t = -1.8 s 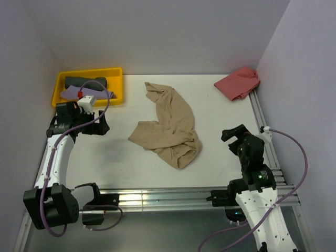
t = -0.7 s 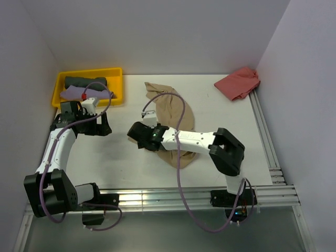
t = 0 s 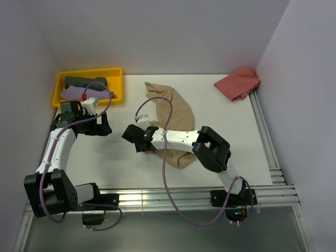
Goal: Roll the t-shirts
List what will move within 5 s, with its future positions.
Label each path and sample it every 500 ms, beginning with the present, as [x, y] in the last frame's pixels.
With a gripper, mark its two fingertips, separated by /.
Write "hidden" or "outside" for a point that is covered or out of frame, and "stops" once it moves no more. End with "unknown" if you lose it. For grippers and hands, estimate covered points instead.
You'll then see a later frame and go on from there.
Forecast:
tan t-shirt: [170, 129] [170, 129] [170, 128] [172, 128] [176, 128] [180, 129] [181, 129] [182, 129] [181, 131] [178, 137] [176, 140]
robot's left gripper: [96, 130]/[111, 131] [96, 130]/[111, 131] [97, 131]/[112, 132] [97, 132]/[112, 134] [97, 133]/[111, 136] [99, 134]/[111, 136] [103, 134]/[113, 136] [99, 119]/[111, 122] [98, 119]/[111, 121] [100, 120]/[111, 122] [101, 123]/[112, 124]
robot's right gripper: [143, 147]/[151, 145] [152, 141]/[152, 141] [190, 114]/[190, 114] [224, 110]/[224, 110] [243, 111]/[243, 111] [210, 110]/[218, 114] [154, 137]/[162, 138] [132, 138]/[142, 139] [136, 142]/[136, 142] [132, 170]/[132, 170] [145, 190]/[147, 189]

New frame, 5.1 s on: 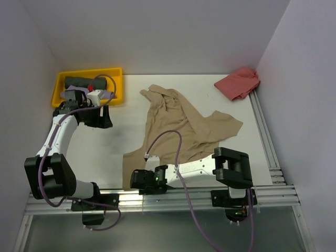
tan t-shirt: [176, 140] [176, 140] [176, 140] [176, 140] [176, 140] [176, 140] [176, 140] [176, 140] [178, 139] [185, 136] [192, 133]
robot's left gripper: [101, 123]/[112, 125] [102, 125]/[113, 127] [102, 125]/[113, 127] [103, 125]/[113, 127] [103, 125]/[114, 127] [103, 125]/[114, 127] [103, 125]/[114, 128] [104, 126]/[114, 128] [104, 126]/[115, 128] [118, 119]/[128, 122] [132, 103]/[142, 104]
robot's right gripper: [142, 190]/[152, 189] [166, 190]/[174, 192] [176, 185]/[182, 188] [177, 183]/[184, 187] [170, 183]/[177, 187] [169, 182]/[175, 187] [172, 180]/[179, 184] [183, 174]/[190, 178] [187, 175]/[187, 175] [205, 164]/[205, 164] [215, 144]/[215, 144]

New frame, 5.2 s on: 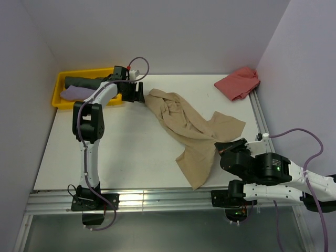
tan t-shirt: [195, 132] [196, 131] [191, 128] [180, 131] [176, 141] stops
robot's left gripper: [135, 102]/[145, 102] [148, 101]/[149, 101] [135, 89]/[135, 89] [103, 104]/[103, 104] [116, 127]/[116, 127] [115, 121]/[124, 123] [111, 123]/[118, 124] [117, 129]/[122, 128] [121, 128]/[121, 128] [112, 120]/[112, 120] [101, 126]/[101, 126]
robot's right gripper: [216, 144]/[216, 144] [219, 142]/[219, 142] [227, 134]/[227, 134] [233, 124]/[233, 124] [220, 131]/[220, 131] [225, 134]/[225, 134] [227, 136]/[227, 136] [226, 137]/[226, 137] [226, 136]/[226, 136] [226, 136]/[226, 136] [225, 131]/[225, 131]

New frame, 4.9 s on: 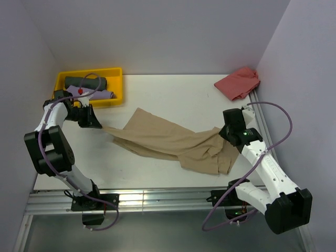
tan t-shirt: [176, 143] [176, 142] [176, 142] [176, 142] [176, 142] [176, 142] [176, 142] [176, 142] [176, 139] [178, 129] [178, 114]
robot's left gripper: [102, 127]/[102, 127] [100, 128]/[100, 128] [101, 130]/[101, 130] [101, 129]/[101, 129] [101, 131]/[101, 131] [100, 131]/[103, 131] [99, 134]/[106, 133] [101, 135]/[106, 134] [103, 122]/[103, 122] [94, 99]/[94, 99] [74, 78]/[74, 78]
robot's right gripper: [225, 133]/[225, 133] [221, 129]/[222, 130] [220, 132]/[226, 136] [217, 142]/[222, 145] [217, 145]/[217, 145] [220, 136]/[220, 136] [222, 137]/[222, 137] [222, 137]/[222, 137] [224, 129]/[224, 129] [230, 106]/[230, 106] [254, 98]/[254, 98]

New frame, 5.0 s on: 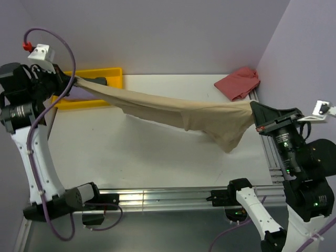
tan t-shirt: [178, 113] [168, 128] [163, 129] [168, 118] [171, 96] [177, 72] [173, 111] [171, 114] [171, 116] stops
robot's left gripper: [75, 78]/[75, 78] [68, 78]/[68, 78] [79, 76]/[79, 76] [100, 68]/[100, 68] [97, 36]/[97, 36] [91, 48]/[91, 48] [106, 124]/[106, 124] [105, 140]/[105, 140] [103, 145]/[103, 145] [105, 139]/[105, 139] [106, 138]/[106, 138]
robot's right gripper: [252, 99]/[252, 99] [259, 99]/[259, 99] [242, 98]/[242, 98] [228, 84]/[228, 84] [233, 35]/[233, 35] [239, 58]/[239, 58] [223, 126]/[223, 126] [227, 139]/[227, 139] [226, 143]/[226, 143] [221, 130]/[230, 137] [215, 145]/[220, 149]

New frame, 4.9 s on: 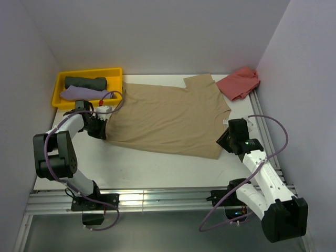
tan t-shirt: [171, 118] [171, 118] [171, 118] [171, 118] [171, 119] [172, 127] [172, 129] [174, 123] stops
robot's left gripper: [106, 138]/[106, 138] [107, 138]/[107, 138] [107, 138]/[107, 138] [106, 138]/[106, 138] [102, 141]/[102, 141] [99, 149]/[99, 149] [100, 142]/[100, 142] [106, 127]/[106, 127] [107, 122]/[108, 123] [102, 117]/[111, 120] [97, 107]/[111, 111]
robot's right gripper: [218, 141]/[222, 144] [214, 152]/[221, 158] [212, 153]/[219, 158] [216, 152]/[216, 152] [217, 154]/[217, 154] [222, 161]/[222, 161] [219, 157]/[219, 157] [222, 141]/[222, 141] [221, 139]/[221, 139] [222, 140]/[222, 140] [221, 137]/[226, 142]

